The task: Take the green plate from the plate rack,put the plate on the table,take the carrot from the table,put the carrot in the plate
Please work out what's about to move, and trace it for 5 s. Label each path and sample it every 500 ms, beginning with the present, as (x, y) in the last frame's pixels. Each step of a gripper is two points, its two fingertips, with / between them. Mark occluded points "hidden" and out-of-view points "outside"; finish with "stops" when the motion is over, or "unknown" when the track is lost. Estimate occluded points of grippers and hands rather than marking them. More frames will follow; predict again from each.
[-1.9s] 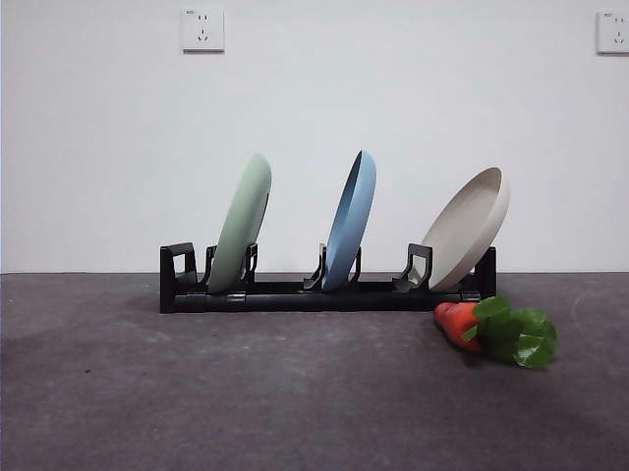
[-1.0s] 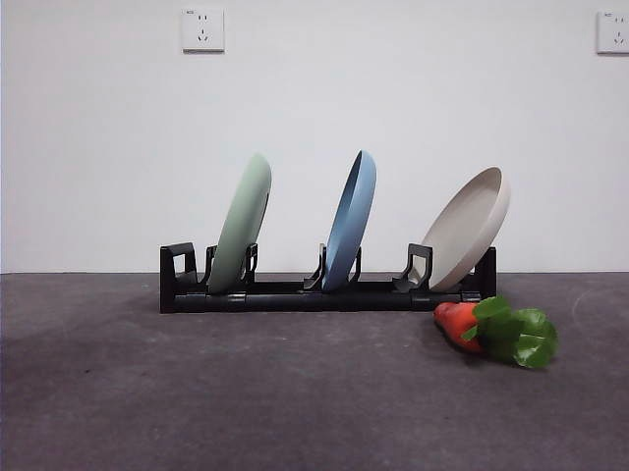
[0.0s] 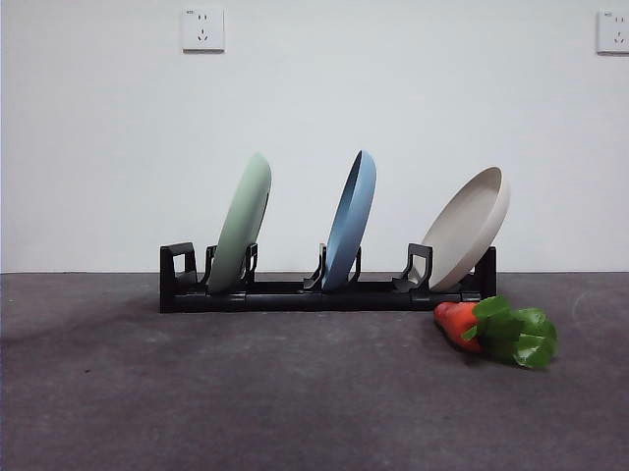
green plate: (239, 224) (239, 224) (239, 224) (241, 221) (250, 181) (253, 108) (251, 93) (267, 293) (275, 323) (279, 339) (279, 339)
left gripper: outside (208, 177)/(266, 164) (227, 182)/(270, 175) (256, 185)/(269, 180) (273, 144)/(274, 139) (277, 59)/(278, 54) (284, 59)/(292, 52) (293, 312)/(297, 301) (312, 374)/(308, 343) (322, 409)/(314, 367) outside

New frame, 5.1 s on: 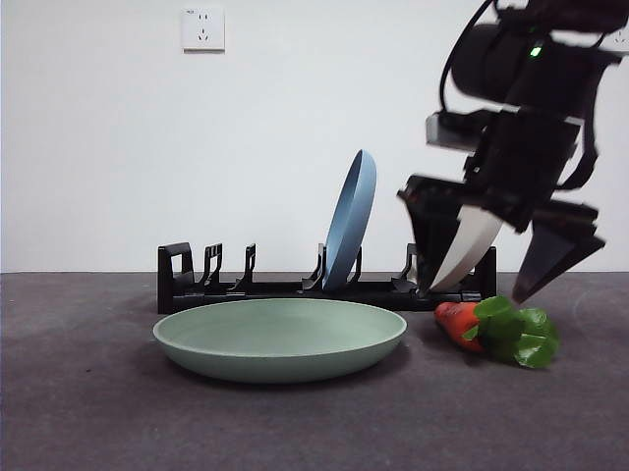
carrot with green leaves: (496, 332) (501, 332) (487, 256) (365, 275) (320, 313) (323, 325) (319, 328) stops
right gripper: (422, 295)/(516, 301) (449, 340)/(504, 324) (444, 261)/(495, 244) (318, 274)/(370, 260) (272, 318)/(322, 301) (274, 336)/(336, 317) (266, 182)/(367, 207) outside outside outside outside

